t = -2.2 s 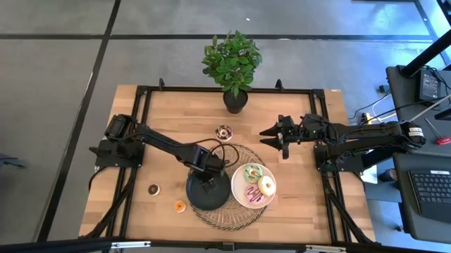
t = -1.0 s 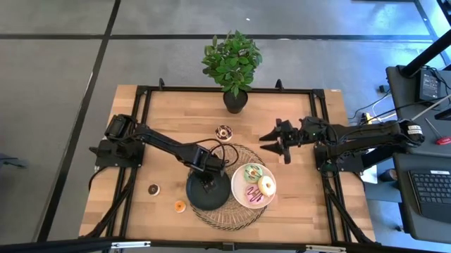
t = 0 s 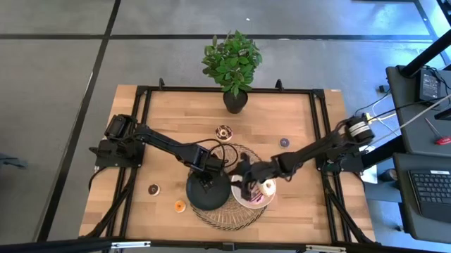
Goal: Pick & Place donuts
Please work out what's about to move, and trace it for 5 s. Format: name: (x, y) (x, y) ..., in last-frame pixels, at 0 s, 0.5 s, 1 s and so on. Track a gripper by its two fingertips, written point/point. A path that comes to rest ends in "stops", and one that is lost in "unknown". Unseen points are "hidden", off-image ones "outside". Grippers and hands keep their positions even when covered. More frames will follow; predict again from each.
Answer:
robot's left gripper: (205, 176)/(207, 180) (204, 176)/(207, 180) (203, 175)/(206, 179) (206, 175)/(208, 179) (208, 176)/(211, 180) (208, 175)/(211, 179) (207, 172)/(210, 176) (205, 164)/(207, 168) (195, 172)/(197, 177) (172, 178)/(178, 184) (153, 186)/(161, 190)
robot's right gripper: (226, 184)/(227, 176) (216, 184)/(217, 176) (213, 189)/(215, 182) (214, 188)/(217, 180) (211, 187)/(214, 180) (209, 187)/(212, 179) (210, 185)/(213, 177) (219, 178)/(221, 170) (252, 172)/(254, 164) (272, 159)/(274, 151) (271, 153)/(274, 146)

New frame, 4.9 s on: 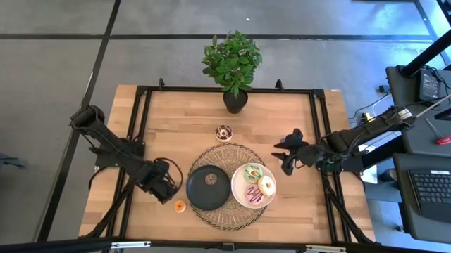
robot's left gripper: (155, 185)/(162, 189) (149, 185)/(155, 188) (150, 187)/(155, 189) (150, 187)/(154, 189) (149, 188)/(153, 189) (148, 188)/(154, 190) (152, 190)/(155, 191) (181, 181)/(182, 181) (195, 180)/(196, 180) (198, 179)/(199, 180) (197, 179)/(199, 181)

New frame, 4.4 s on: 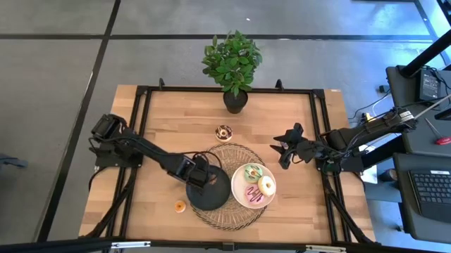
robot's right gripper: (270, 146)/(274, 139) (270, 146)/(274, 139) (266, 147)/(270, 140) (239, 173)/(240, 164) (213, 190)/(213, 181) (206, 196)/(206, 187) (204, 191)/(205, 183) (203, 189)/(204, 181) (203, 189)/(204, 181) (207, 188)/(207, 180) (237, 171)/(237, 162)

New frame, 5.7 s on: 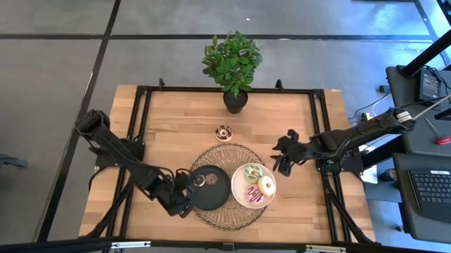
robot's left gripper: (185, 196)/(190, 203) (177, 200)/(184, 205) (175, 203)/(180, 206) (176, 205)/(178, 207) (197, 193)/(198, 194) (206, 187)/(206, 187) (206, 185)/(206, 186) (205, 186)/(206, 186) (205, 189)/(205, 189) stops

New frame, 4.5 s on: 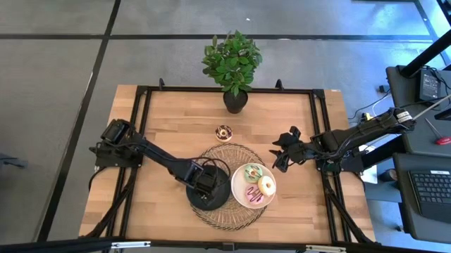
robot's left gripper: (204, 190)/(204, 191) (202, 187)/(205, 190) (204, 187)/(208, 191) (197, 173)/(201, 177) (206, 163)/(210, 167) (212, 154)/(216, 158) (214, 149)/(219, 156) (221, 139)/(227, 145) (227, 135)/(231, 140) stops
robot's right gripper: (270, 151)/(273, 144) (265, 151)/(268, 145) (263, 152)/(267, 146) (264, 151)/(267, 145) (263, 145)/(268, 139) (263, 140)/(268, 134) stops

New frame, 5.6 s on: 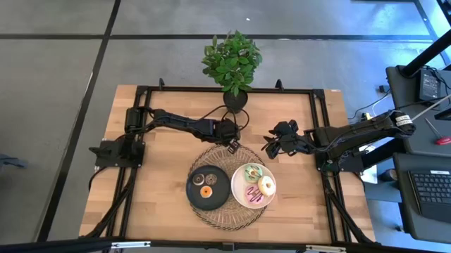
large chocolate drizzled donut: hidden hidden (238, 140) (243, 168) (242, 179) (242, 185) stops
robot's left gripper: (228, 137)/(228, 137) (229, 136)/(229, 136) (241, 145)/(241, 145) (244, 170)/(244, 170) (246, 181)/(246, 181) (244, 186)/(244, 186) (244, 187)/(244, 187) (243, 185)/(246, 187) (243, 171)/(246, 175) (241, 156)/(244, 160) (239, 157)/(242, 162)
robot's right gripper: (264, 137)/(269, 132) (265, 137)/(270, 132) (266, 138)/(271, 132) (266, 138)/(271, 132) (266, 138)/(271, 132) (266, 139)/(271, 133) (266, 139)/(271, 133) (266, 139)/(271, 133) (278, 139)/(284, 134) (285, 138)/(292, 135) (286, 142)/(292, 138)

